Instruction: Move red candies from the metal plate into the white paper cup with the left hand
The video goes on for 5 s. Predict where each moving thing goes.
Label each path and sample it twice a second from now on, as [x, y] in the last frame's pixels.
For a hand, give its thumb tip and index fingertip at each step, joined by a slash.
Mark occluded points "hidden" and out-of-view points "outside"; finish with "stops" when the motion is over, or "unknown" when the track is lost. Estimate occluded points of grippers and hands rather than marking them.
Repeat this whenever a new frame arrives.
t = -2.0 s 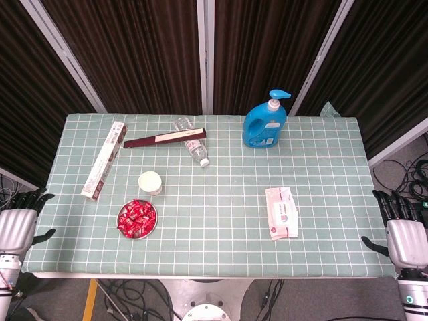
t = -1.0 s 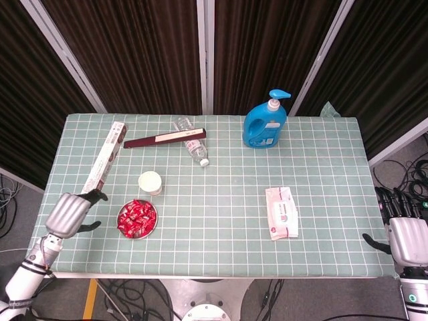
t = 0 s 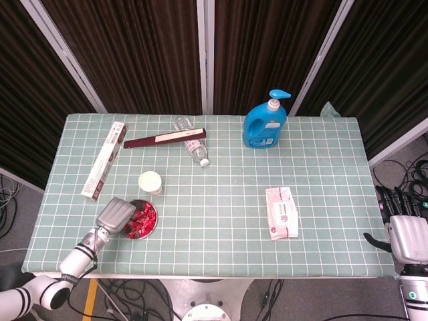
red wrapped candy: hidden [124, 231] [117, 234] [115, 235] [115, 235] [115, 235] [115, 235] [115, 233] [116, 226] [132, 204] [152, 183]
left robot hand: [130, 231]/[142, 209] [132, 227]/[137, 215] [135, 219]/[140, 211] [156, 192]/[157, 185] [163, 185]/[166, 174] [137, 192]/[139, 184] [115, 235]/[122, 220] [113, 241]/[120, 229] [112, 231]/[116, 222] [129, 207]/[132, 200] [149, 187]/[152, 180]
right robot hand: [365, 234]/[377, 187] [366, 234]/[378, 187] [367, 235]/[381, 188] [370, 235]/[383, 188] [372, 234]/[386, 187] [368, 232]/[380, 185] [365, 231]/[376, 184] [363, 231]/[374, 184] [363, 232]/[375, 184] [365, 232]/[377, 185] [368, 231]/[380, 184]

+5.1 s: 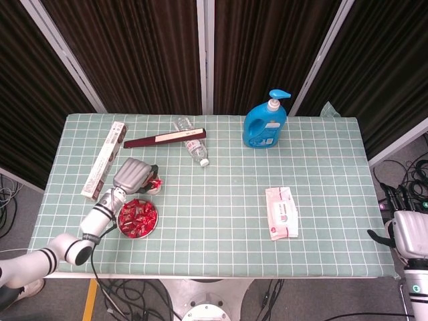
red wrapped candy: [140, 219] [140, 219] [140, 219] [140, 219] [138, 218] [137, 218] [143, 203] [151, 182] stops
left robot hand: [152, 185]/[154, 178] [138, 195]/[145, 177] [137, 228]/[146, 215] [134, 226]/[140, 213] [133, 223]/[139, 214] [135, 221]/[141, 214] [140, 207]/[146, 198] [147, 188]/[154, 176] [148, 186]/[157, 170] [147, 184]/[158, 161] [144, 182]/[155, 154]

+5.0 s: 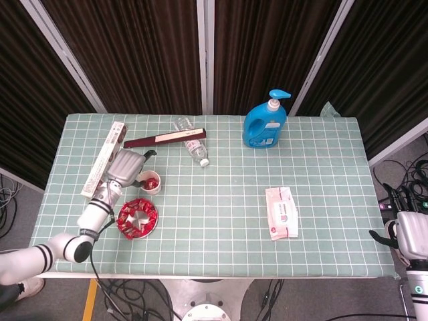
red wrapped candy: [122, 219] [122, 219] [122, 218] [124, 218] [126, 219] [126, 219] hidden [126, 220] [127, 220] [133, 206] [148, 185]
left robot hand: [144, 182]/[155, 154] [112, 212]/[119, 191] [114, 226]/[123, 209] [119, 225]/[128, 209] [122, 224]/[130, 211] [124, 224]/[131, 213] [128, 224]/[138, 215] [124, 224]/[134, 214] [124, 225]/[132, 216] [131, 209]/[137, 201] [145, 189]/[150, 181]

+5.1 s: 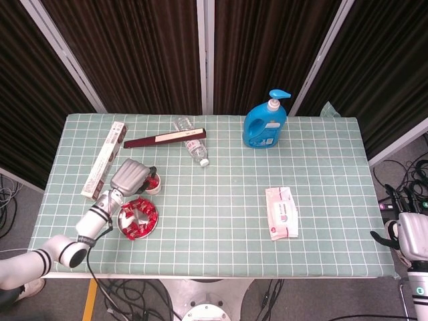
red wrapped candy: [128, 212] [128, 212] [129, 212] [129, 213] [134, 202] [144, 188] [153, 180] stops
left robot hand: [148, 185]/[153, 177] [132, 197]/[140, 184] [125, 212]/[133, 199] [126, 217]/[132, 207] [131, 204]/[135, 196] [137, 191]/[144, 177] [139, 187]/[148, 169] [138, 214]/[146, 199] [144, 226]/[154, 212] stops

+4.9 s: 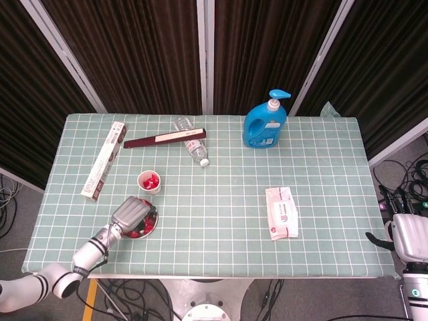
red wrapped candy: [148, 221] [145, 214] [147, 188] [150, 180] stops
left robot hand: [143, 226]/[152, 214] [141, 218]/[148, 208] [144, 194]/[151, 182] [141, 189]/[148, 175] [138, 202]/[146, 189] [139, 218]/[147, 206] [140, 219]/[147, 208] [141, 220]/[149, 209] [140, 220]/[145, 211] [140, 219]/[145, 210] [141, 209]/[145, 201]

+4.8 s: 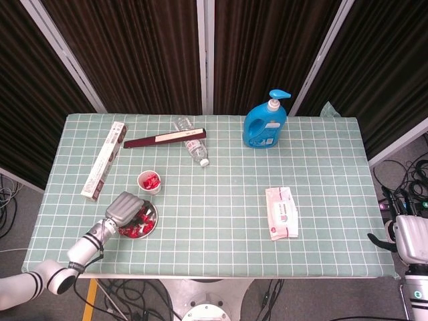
red wrapped candy: [142, 213] [146, 193] [149, 182] stops
red wrapped candy: hidden hidden [139, 208] [139, 208] [139, 208] [140, 209] [143, 212] [144, 214] [142, 214] [140, 182] [148, 179]
left robot hand: [139, 217]/[144, 209] [143, 198]/[148, 189] [143, 185]/[149, 175] [131, 192]/[138, 179] [120, 209]/[127, 196] [130, 216]/[137, 204] [135, 217]/[144, 206] [138, 217]/[145, 208] [136, 216]/[142, 209] [137, 186]/[140, 178] [144, 183]/[148, 174]

